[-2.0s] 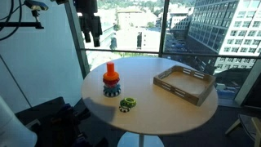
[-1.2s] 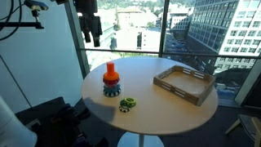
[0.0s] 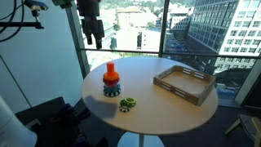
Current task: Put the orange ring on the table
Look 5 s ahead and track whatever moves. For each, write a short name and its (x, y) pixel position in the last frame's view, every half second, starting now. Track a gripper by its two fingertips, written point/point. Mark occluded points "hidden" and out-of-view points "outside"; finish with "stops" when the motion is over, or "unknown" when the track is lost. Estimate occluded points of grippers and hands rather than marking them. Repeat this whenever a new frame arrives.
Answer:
gripper: (99, 49)/(91, 46) (102, 57)/(94, 53) (103, 62)/(95, 58) (103, 63)/(95, 59) (107, 68)/(100, 63) (110, 72)/(102, 66) (109, 76)/(102, 70) (109, 79)/(103, 73) (111, 81)/(104, 74) stops

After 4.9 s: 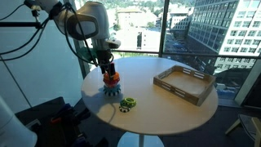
orange ring: (111, 76) (112, 76) (112, 76) (112, 72) (113, 65) (114, 59) (114, 81) (115, 102) (115, 120) stops
stacking toy with orange post: (112, 81) (112, 81) (112, 81) (113, 80) (114, 80) (115, 80) (117, 80) (120, 81) stops
gripper: (111, 81)/(104, 74) (111, 80)/(105, 75) (111, 80)/(105, 75) (111, 77)/(106, 72) (112, 69)/(106, 65) (112, 62)/(106, 58) (117, 62)/(112, 57) (120, 67)/(115, 61) (118, 70)/(112, 63) (105, 74)/(98, 66) (97, 65)/(90, 59)

